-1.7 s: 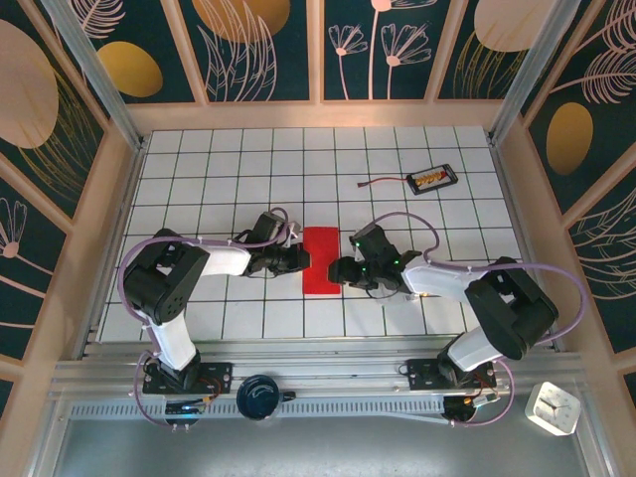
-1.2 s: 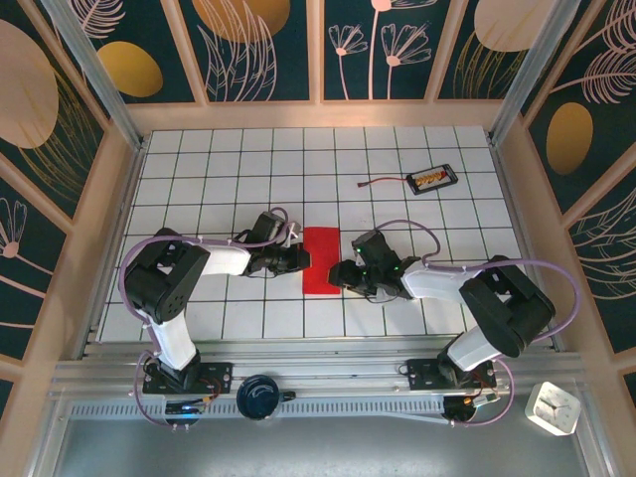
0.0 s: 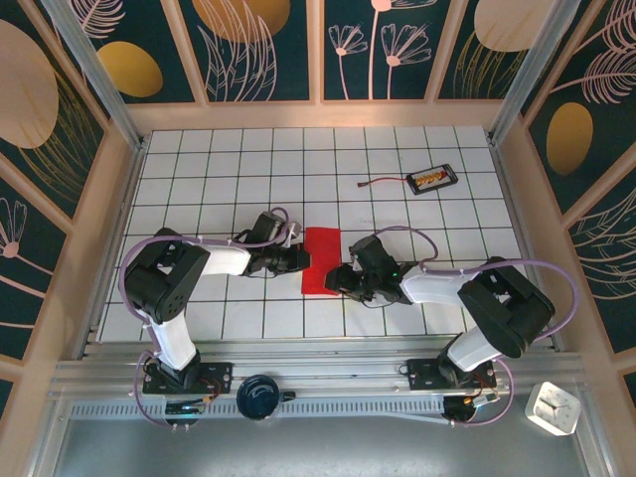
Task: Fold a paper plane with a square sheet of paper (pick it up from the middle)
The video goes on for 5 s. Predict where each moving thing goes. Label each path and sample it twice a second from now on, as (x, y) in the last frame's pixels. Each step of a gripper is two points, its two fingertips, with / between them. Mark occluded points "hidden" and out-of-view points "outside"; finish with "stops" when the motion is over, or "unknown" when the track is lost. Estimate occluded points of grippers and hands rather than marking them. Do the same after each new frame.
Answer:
robot's left gripper: (310, 264)/(310, 264) (310, 264)/(310, 264) (310, 264)/(310, 264) (310, 264)/(310, 264) (310, 264)/(310, 264) (309, 263)/(313, 262) (307, 261)/(321, 267) (323, 275)/(339, 291) (329, 277)/(333, 281) (333, 282)/(333, 282) (336, 281)/(336, 281)
robot's right gripper: (327, 285)/(339, 290) (328, 285)/(339, 290) (329, 282)/(339, 286) (326, 274)/(335, 279) (331, 268)/(336, 271) (335, 261)/(335, 261) (334, 260)/(334, 260) (333, 260)/(333, 261) (333, 262)/(333, 262) (335, 255)/(341, 262) (340, 238)/(355, 246)

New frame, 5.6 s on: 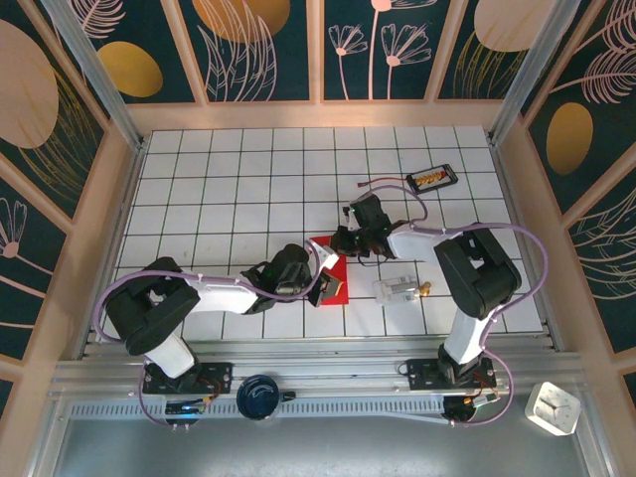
robot's left gripper: (339, 284)/(339, 284) (337, 281)/(337, 281) (331, 274)/(331, 274) (323, 271)/(323, 271) stops

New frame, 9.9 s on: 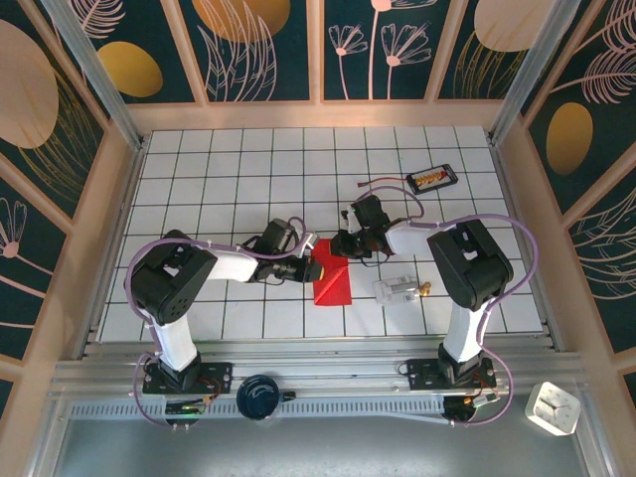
robot's right gripper: (332, 251)/(336, 252) (332, 252)/(336, 252) (332, 252)/(335, 252) (331, 251)/(336, 252) (337, 243)/(344, 244) (331, 286)/(331, 286) (313, 294)/(313, 294) (313, 297)/(313, 297) (313, 299)/(313, 299) (312, 304)/(312, 304) (317, 292)/(317, 292)

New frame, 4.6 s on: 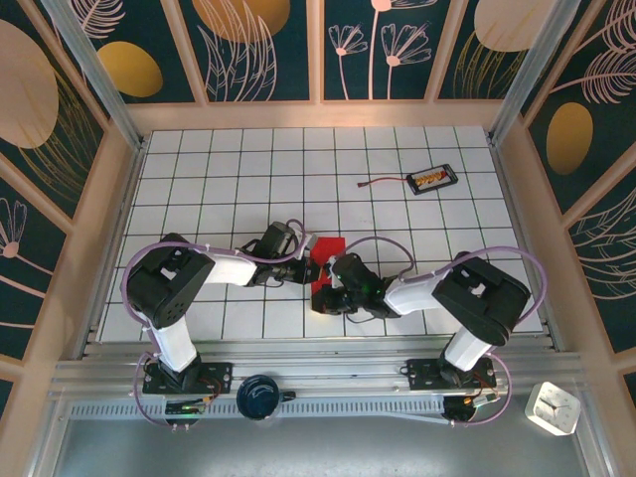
robot's left gripper: (318, 274)/(318, 274) (318, 274)/(318, 274) (318, 274)/(318, 274) (318, 274)/(318, 274) (319, 274)/(319, 274) (318, 274)/(318, 274) (318, 274)/(318, 274) (318, 274)/(318, 274) (318, 274)/(318, 274) (308, 267)/(315, 268) (318, 289)/(321, 290)
robot's right gripper: (312, 306)/(312, 306) (317, 290)/(317, 290) (316, 293)/(316, 293) (316, 297)/(316, 297) (313, 299)/(313, 299) (310, 308)/(310, 308) (335, 279)/(335, 279) (329, 277)/(329, 277) (332, 281)/(333, 281) stops

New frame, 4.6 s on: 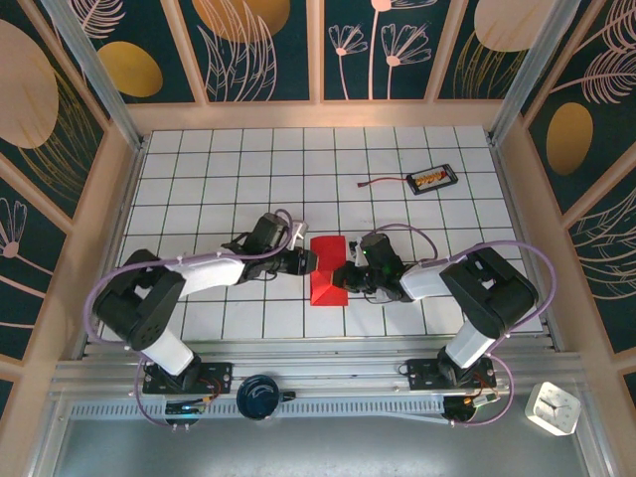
robot's left gripper: (307, 261)/(316, 263) (319, 295)/(320, 295) (318, 296)/(319, 296) (316, 295)/(316, 295) stops
robot's right gripper: (333, 281)/(333, 281) (333, 281)/(333, 281) (333, 281)/(333, 281) (333, 281)/(334, 281) (323, 288)/(323, 288) (326, 285)/(326, 285) (336, 274)/(336, 274) (350, 258)/(350, 258) (334, 273)/(334, 273) (325, 282)/(325, 283) (323, 287)/(323, 287)

